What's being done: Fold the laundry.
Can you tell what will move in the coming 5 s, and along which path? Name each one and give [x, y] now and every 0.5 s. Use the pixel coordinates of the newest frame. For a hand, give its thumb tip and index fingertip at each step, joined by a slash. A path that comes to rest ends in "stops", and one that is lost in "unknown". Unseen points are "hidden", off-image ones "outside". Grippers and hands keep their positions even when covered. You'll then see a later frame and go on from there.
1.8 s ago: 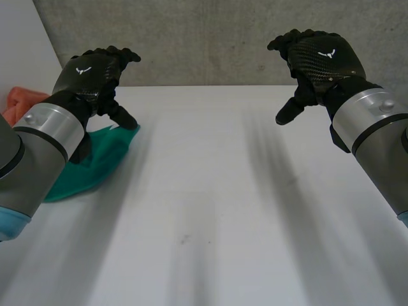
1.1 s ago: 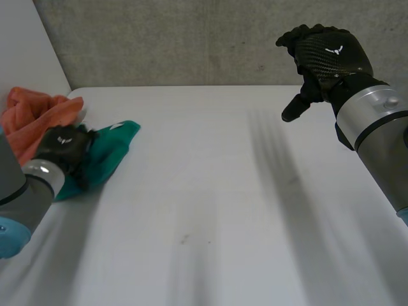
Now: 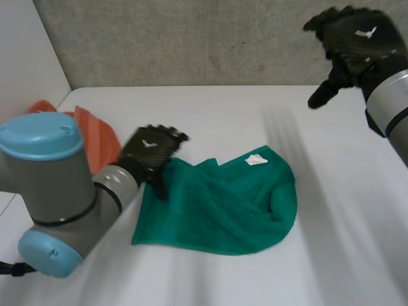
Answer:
green towel: [214, 203] [214, 203] [214, 203] [214, 203] [214, 203] [214, 203] [214, 203] [211, 195] [182, 169] [172, 156] [210, 150]
orange towel: [71, 148] [71, 148] [70, 148] [55, 147] [47, 150] [48, 155] stops
left robot hand: [163, 197]/[187, 138] [106, 185]/[124, 139] [106, 188]/[120, 150] [60, 175]/[70, 144] [36, 164]/[46, 135] [157, 245]/[186, 194] [169, 240]/[194, 199] [163, 212]/[180, 183] [147, 139]/[161, 107] [145, 115]/[158, 84] [113, 142]/[124, 120]
right robot hand: [311, 105]/[305, 27] [276, 202]/[247, 145] [282, 200]/[255, 142] [282, 200]/[255, 143] [282, 200]/[255, 142] [312, 208]/[272, 161] [306, 229]/[265, 183] [306, 229]/[266, 182] [282, 225]/[254, 177] [229, 232]/[229, 182] [324, 146]/[301, 122]

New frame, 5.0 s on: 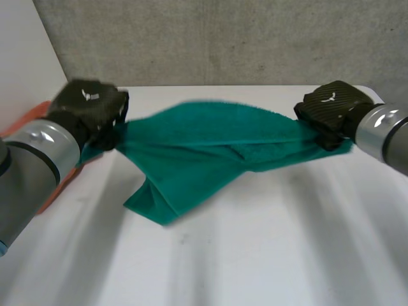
green towel: [210, 150] [216, 83] [219, 43] [214, 112] [220, 145] [240, 126] [238, 116] [218, 105] [198, 95] [180, 88] [173, 96]
left robot hand: [113, 142]/[124, 120] [119, 91]/[128, 67] [126, 67]/[135, 39] [137, 145]/[152, 109] [158, 202]/[174, 159] [189, 220]/[201, 173] [200, 205]/[201, 157] [170, 144]/[172, 104] [139, 82]/[143, 52] [115, 34]/[121, 10] [118, 39]/[125, 14]
right robot hand: [324, 146]/[301, 122] [323, 84]/[307, 60] [319, 46]/[309, 21] [303, 99]/[289, 76] [283, 106]/[269, 83] [263, 52]/[251, 27] [269, 43]/[258, 19] [292, 34]/[284, 12] [315, 25]/[310, 5] [327, 31]/[324, 11] [292, 100]/[287, 67]

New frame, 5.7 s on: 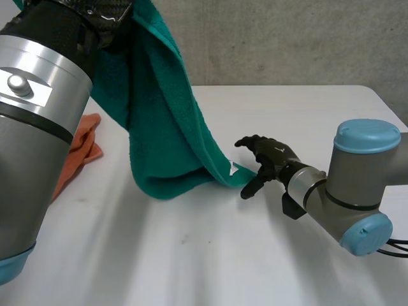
green towel: [163, 108] [190, 141] [218, 173] [220, 85] [216, 111] [215, 153] [219, 180] [228, 193] [231, 184] [231, 182] [237, 183]
left robot hand: [121, 46]/[131, 19] [121, 98]/[133, 75] [121, 151]/[134, 131] [108, 55]/[117, 38] [123, 115]/[132, 94] [118, 173]/[129, 150] [96, 228]/[112, 204] [101, 200]/[116, 179] [121, 159]/[134, 126] [115, 157]/[126, 111] [120, 178]/[131, 124]
right robot hand: [244, 196]/[236, 145] [287, 181]/[272, 143] [330, 166]/[308, 142] outside [314, 138]/[300, 116] [329, 179]/[313, 156] [350, 214]/[327, 190] [358, 205]/[333, 184] [344, 168]/[325, 132] [343, 166]/[332, 127] [328, 193]/[314, 167]

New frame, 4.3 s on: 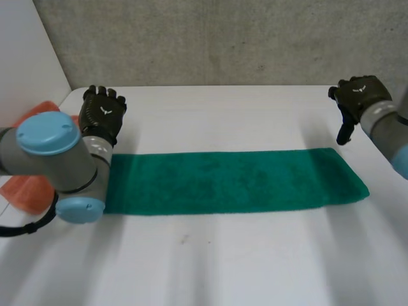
green towel: [231, 182] [231, 182] [246, 185] [255, 190] [248, 197] [238, 198] [217, 202] stops
left robot hand: [113, 143]/[124, 101] [119, 178]/[130, 126] [121, 176]/[133, 122] [130, 175]/[143, 119] [155, 178]/[173, 121] [161, 175]/[177, 115] [166, 164]/[181, 100] [192, 167]/[215, 99] [217, 170]/[249, 98] [228, 171]/[263, 97] [229, 169]/[265, 95]
right robot hand: [341, 142]/[330, 94] [346, 203]/[334, 176] [302, 179]/[285, 153] [267, 171]/[244, 140] [288, 203]/[265, 162] [282, 209]/[259, 172] [226, 228]/[198, 175] [239, 234]/[217, 180] [252, 239]/[237, 184] [250, 239]/[240, 188] [238, 235]/[232, 191]

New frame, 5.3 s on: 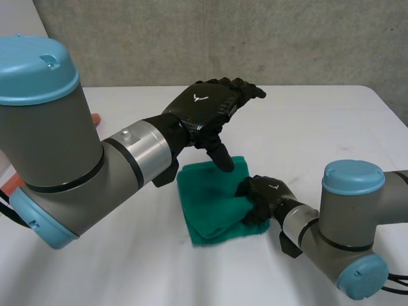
green towel: [221, 200] [263, 159] [358, 121] [374, 124] [377, 129] stops
orange towel: [48, 155] [48, 155] [48, 155] [48, 155] [48, 155] [48, 155] [54, 153] [96, 158] [191, 210] [191, 210] [193, 205]
left robot hand: [229, 169]/[265, 95] [208, 164]/[238, 94] [203, 169]/[231, 100] [199, 172]/[227, 105] [185, 161]/[209, 92] [121, 131]/[135, 66] [57, 160]/[74, 121] [101, 145]/[114, 118] [156, 187]/[178, 125] [99, 203]/[120, 149] [103, 201]/[122, 145]
right robot hand: [245, 221]/[237, 195] [284, 164]/[274, 140] [377, 129]/[370, 104] [395, 132]/[389, 103] [407, 128]/[397, 92] outside [250, 213]/[220, 152] [278, 200]/[254, 139] [298, 185]/[279, 125] [234, 277]/[186, 226] [297, 173]/[282, 147]

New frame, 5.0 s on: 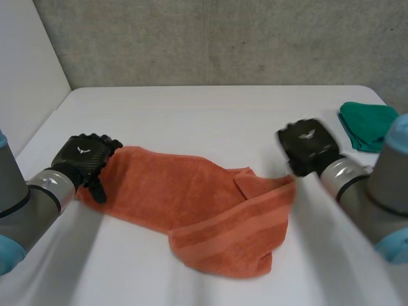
orange towel: [193, 205] [193, 205] [193, 205] [211, 196] [229, 186] [235, 177] [235, 160] [237, 172] [249, 201] stops
left robot hand: [103, 201]/[122, 145] [105, 198]/[124, 142] [107, 199]/[126, 142] [117, 214]/[136, 164] [127, 229]/[146, 187] [114, 196]/[128, 169] [85, 125]/[94, 103] [80, 114]/[86, 81] [110, 164]/[119, 122] [125, 178]/[135, 148] [140, 192]/[152, 173]
right robot hand: [297, 173]/[282, 147] [219, 259]/[168, 203] [207, 247]/[181, 224] [270, 211]/[251, 188] [334, 174]/[321, 151] [354, 152]/[344, 128] [379, 105]/[368, 81] [376, 102]/[365, 79] [344, 150]/[334, 132] [342, 157]/[332, 138] [340, 165]/[330, 145]

